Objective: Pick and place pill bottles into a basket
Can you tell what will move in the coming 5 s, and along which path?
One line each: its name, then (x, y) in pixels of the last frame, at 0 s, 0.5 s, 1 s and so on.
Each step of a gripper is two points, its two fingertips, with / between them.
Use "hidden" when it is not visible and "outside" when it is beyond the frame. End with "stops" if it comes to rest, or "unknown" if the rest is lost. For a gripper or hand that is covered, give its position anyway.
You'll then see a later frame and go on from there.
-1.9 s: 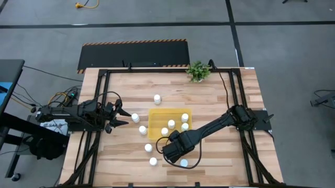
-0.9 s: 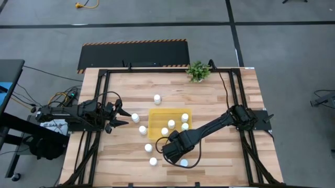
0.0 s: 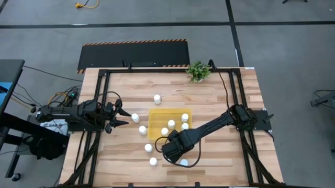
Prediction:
robot's right gripper: (179, 151)/(185, 145) (179, 154)/(184, 147) (178, 155)/(183, 149) (180, 153)/(185, 148) (180, 150)/(185, 145) (176, 140)/(180, 134) (173, 131)/(177, 126) stops

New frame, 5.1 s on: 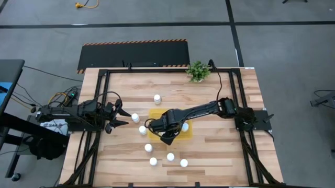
robot's left gripper: (131, 117)/(129, 123) (131, 117)/(129, 123) (131, 117)/(129, 123) (131, 117)/(129, 123) (131, 116)/(129, 123) (132, 112)/(130, 118) (131, 115)/(130, 121) (132, 121)/(130, 126) (137, 117)/(135, 122) (140, 120)/(138, 125) (140, 122)/(137, 127)
robot's right gripper: (173, 134)/(177, 128) (173, 135)/(177, 129) (172, 136)/(177, 129) (174, 136)/(178, 129) (181, 112)/(186, 103) (187, 121)/(189, 110) (212, 125)/(210, 113) (216, 120)/(215, 110) (212, 130)/(211, 121) (202, 148)/(202, 139) (196, 156)/(197, 147)

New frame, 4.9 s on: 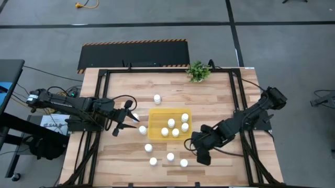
robot's right gripper: (197, 153)/(198, 145) (193, 162)/(194, 153) (190, 165)/(190, 156) (191, 166)/(191, 158) (189, 168)/(188, 157) (187, 167)/(185, 156) (186, 167)/(183, 156) (185, 167)/(183, 157) (185, 166)/(183, 158) (183, 165)/(182, 158) (181, 159)/(180, 153)

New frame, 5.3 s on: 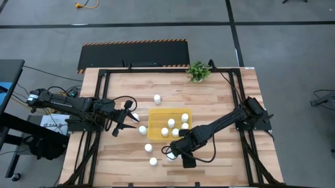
white pill bottle: hidden (180, 138) (178, 125) (177, 113) (176, 112) (176, 114) (177, 116) stops
robot's right gripper: (183, 156)/(182, 150) (182, 146)/(181, 140) (179, 127)/(178, 121) (178, 114)/(178, 108) (177, 115)/(177, 110) (177, 116)/(176, 111) (178, 118)/(177, 113) (178, 119)/(177, 113) (178, 119)/(177, 113) (178, 119)/(177, 112) (184, 119)/(183, 112)

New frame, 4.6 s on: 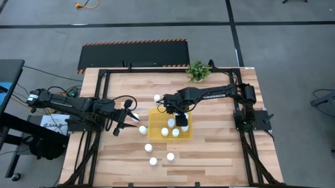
robot's right gripper: (178, 118)/(177, 111) (185, 121)/(184, 113) (181, 147)/(179, 138) (173, 156)/(171, 148) (174, 157)/(171, 148) (174, 158)/(171, 149) (175, 158)/(171, 149) (174, 159)/(170, 150) (176, 159)/(172, 151) (173, 162)/(169, 153) (172, 160)/(168, 152)

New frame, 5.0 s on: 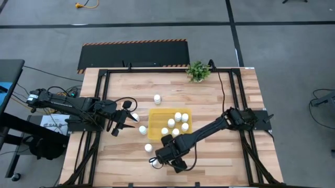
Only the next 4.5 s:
robot's right gripper: (172, 160)/(168, 152) (171, 158)/(169, 153) (171, 155)/(169, 150) (176, 153)/(174, 147) (183, 144)/(181, 138) (182, 134)/(181, 129) (183, 135)/(181, 129) (182, 135)/(180, 129) (181, 134)/(180, 128) (179, 133)/(178, 128)

